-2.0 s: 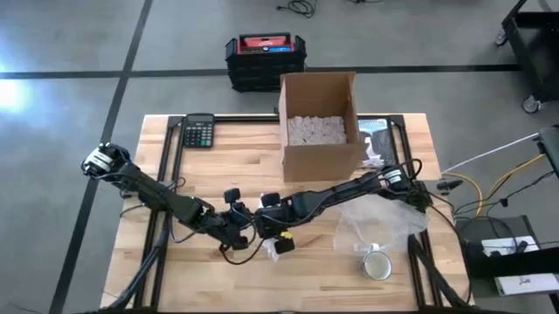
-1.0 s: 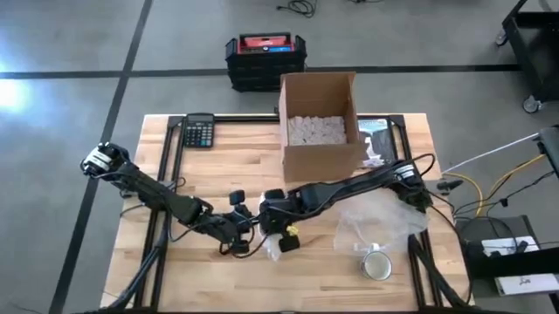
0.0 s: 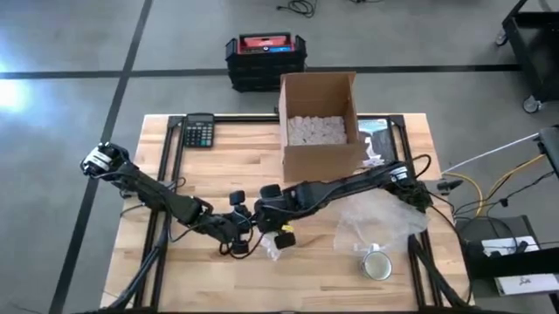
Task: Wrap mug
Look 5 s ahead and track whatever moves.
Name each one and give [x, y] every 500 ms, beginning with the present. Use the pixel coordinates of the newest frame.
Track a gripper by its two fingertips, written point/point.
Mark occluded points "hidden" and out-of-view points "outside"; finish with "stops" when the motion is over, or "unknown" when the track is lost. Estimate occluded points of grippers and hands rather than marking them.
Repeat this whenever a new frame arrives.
bubble-wrapped tan item: [274, 227] [274, 227] [274, 227] [274, 227] [274, 227] [274, 227] [273, 227] [275, 225] [278, 219] [271, 197] [288, 135]
left gripper: [266, 219]/[266, 223] [265, 219]/[265, 223] [265, 220]/[265, 223] [265, 220]/[265, 223] [265, 220]/[265, 223] [263, 220]/[263, 223] [263, 221]/[263, 224] [263, 222]/[263, 225] [263, 220]/[263, 222] [256, 220]/[256, 222] [252, 222]/[252, 225]
right gripper: [265, 218]/[268, 229] [265, 219]/[268, 229] [265, 219]/[268, 229] [266, 219]/[269, 229] [266, 220]/[268, 231] [269, 214]/[274, 230] [269, 218]/[279, 238] [268, 222]/[277, 236] [271, 219]/[278, 230] [269, 200]/[276, 211] [292, 137]/[294, 148]

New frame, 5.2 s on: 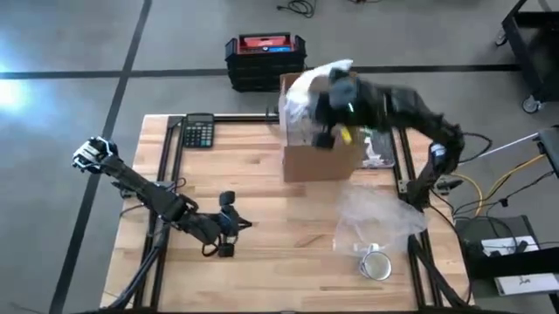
bubble-wrapped tan item: [303, 102] [311, 117] [311, 129] stops
clear bubble wrap sheet: [376, 222] [376, 222] [376, 222] [376, 222] [376, 223] [376, 223] [349, 225] [321, 228] [299, 224] [279, 217] [278, 219]
left gripper: [252, 223]/[252, 226] [256, 217]/[256, 220] [258, 216]/[258, 218] [258, 217]/[258, 219] [258, 217]/[258, 220] [258, 218]/[258, 221] [257, 217]/[257, 220] [255, 216]/[255, 218] [244, 209]/[244, 212] [225, 198]/[225, 201] [223, 194]/[223, 196]
right gripper: [309, 103]/[307, 113] [309, 104]/[305, 113] [306, 103]/[300, 117] [314, 124]/[309, 140] [327, 167]/[325, 181] [340, 210]/[341, 222] [314, 210]/[315, 218] [288, 210]/[289, 215] [264, 201]/[265, 205] [241, 186]/[241, 189] [229, 220]/[230, 223]

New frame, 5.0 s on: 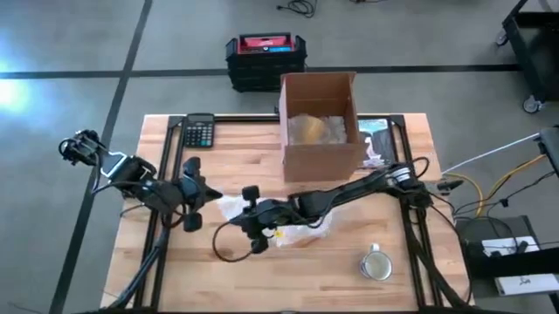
clear bubble wrap sheet: [278, 219] [274, 222] [266, 228] [270, 231] [283, 245] [281, 251] [278, 257] [276, 260] stops
left gripper: [223, 194]/[223, 196] [229, 201]/[229, 204] [239, 213]/[239, 215] [239, 223]/[239, 226] [236, 223]/[236, 226] [231, 225]/[231, 228] [227, 227]/[227, 230] [231, 236]/[231, 239] [234, 245]/[234, 248] [236, 246]/[236, 249] [238, 244]/[238, 247]
right gripper: [229, 220]/[230, 223] [242, 217]/[246, 229] [260, 212]/[264, 225] [269, 223]/[270, 229] [288, 267]/[289, 271] [288, 263]/[291, 272] [289, 259]/[293, 273] [282, 234]/[284, 246] [280, 226]/[281, 232] [295, 220]/[297, 226] [323, 225]/[328, 235]

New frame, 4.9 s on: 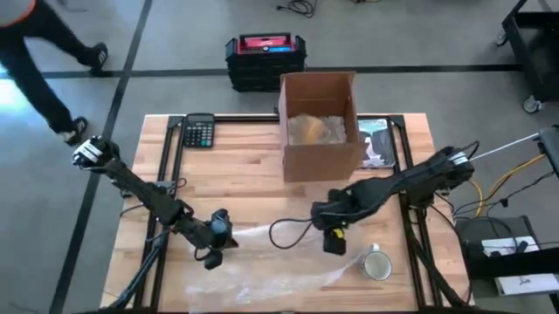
patterned white mug: [376, 264] hidden hidden hidden hidden [278, 246] [279, 251] stops
right gripper: [314, 216]/[316, 225] [359, 261]/[374, 276] [362, 265]/[374, 275] [330, 258]/[339, 267] [298, 251]/[303, 259] [278, 251]/[282, 258] [279, 256]/[282, 264] [285, 255]/[288, 267] [307, 246]/[311, 266] [339, 235]/[343, 250] [335, 239]/[336, 247]

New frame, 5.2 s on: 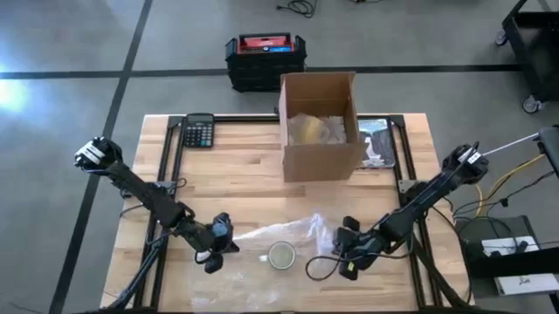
clear bubble wrap sheet: [269, 263] [257, 262] [256, 261] [257, 261] [262, 261] [265, 261] [265, 261] [264, 261] [261, 262] stops
patterned white mug: [280, 255] [269, 259] [261, 259] [258, 255] [265, 257] [266, 258] [264, 258] [266, 257] [269, 257] [275, 255] [282, 255]
left gripper: [239, 249]/[239, 251] [246, 249]/[246, 252] [247, 252]/[246, 258] [244, 247]/[243, 256] [251, 249]/[250, 255] [250, 254]/[249, 258] [247, 255]/[247, 259] [254, 259]/[253, 264] [264, 260]/[263, 265] [273, 254]/[272, 259] [280, 255]/[279, 259]
right gripper: [333, 241]/[334, 245] [296, 251]/[297, 255] [289, 249]/[290, 253] [289, 248]/[290, 252] [289, 248]/[290, 252] [284, 250]/[284, 254] [280, 249]/[281, 254] [279, 249]/[279, 254] [279, 250]/[280, 254] [286, 245]/[287, 249] [294, 241]/[294, 246]

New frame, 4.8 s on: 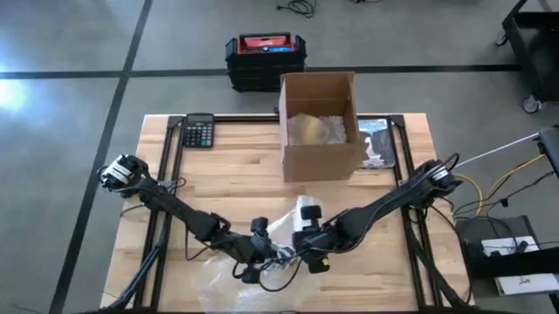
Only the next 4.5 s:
patterned white mug: [280, 255] [284, 256] [286, 252] [287, 245] stops
left gripper: [278, 254]/[277, 258] [282, 256]/[281, 259] [286, 254]/[285, 258] [289, 250]/[288, 254] [288, 246]/[287, 249] [273, 237]/[273, 240] [283, 249]/[282, 253] [282, 249]/[281, 253] [282, 249]/[281, 253] [277, 254]/[277, 257]
right gripper: [293, 238]/[293, 242] [295, 246]/[296, 251] [297, 245]/[297, 249] [298, 237]/[298, 242] [300, 235]/[300, 240] [283, 243]/[284, 248] [281, 244]/[282, 249] [286, 235]/[288, 244] [281, 238]/[284, 248] [281, 242]/[283, 249]

